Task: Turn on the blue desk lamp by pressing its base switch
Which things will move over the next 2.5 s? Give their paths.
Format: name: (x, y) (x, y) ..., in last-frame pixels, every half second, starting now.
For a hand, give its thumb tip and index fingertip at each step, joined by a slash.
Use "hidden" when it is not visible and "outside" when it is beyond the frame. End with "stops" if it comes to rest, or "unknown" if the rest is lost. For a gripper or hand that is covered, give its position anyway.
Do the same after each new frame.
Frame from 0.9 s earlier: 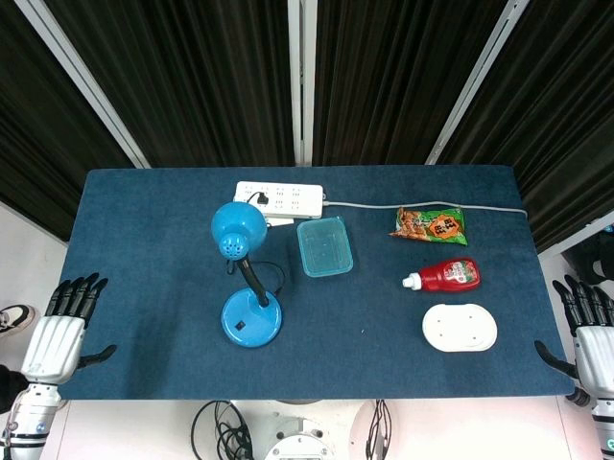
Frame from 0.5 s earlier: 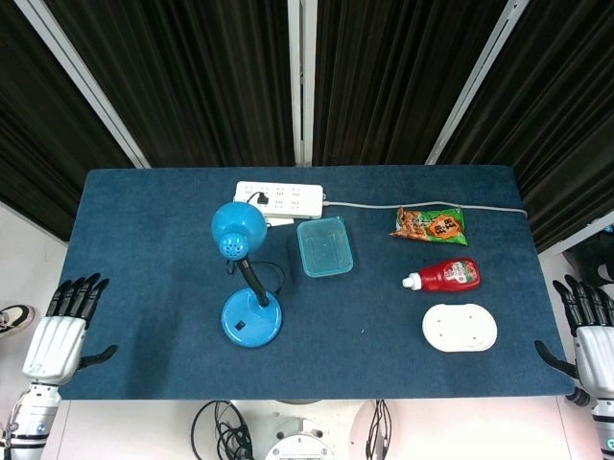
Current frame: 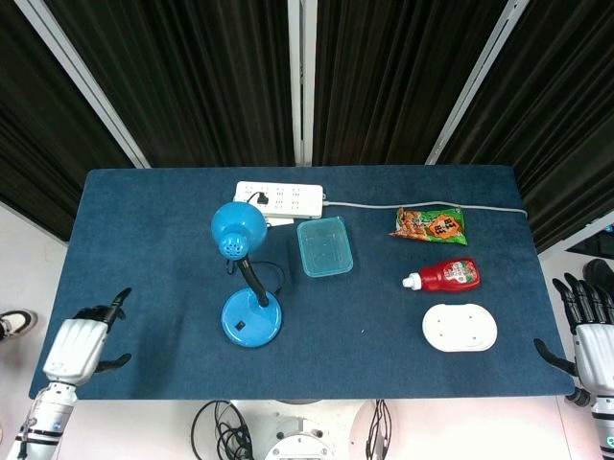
left robot hand: (129, 356)/(129, 289) (174, 362)/(189, 310) (205, 367)/(229, 325) (211, 367)/(237, 326) stops
right robot hand: (535, 340)/(555, 280) (537, 343)/(556, 282) (539, 344)/(559, 284) (543, 344)/(564, 284) stops

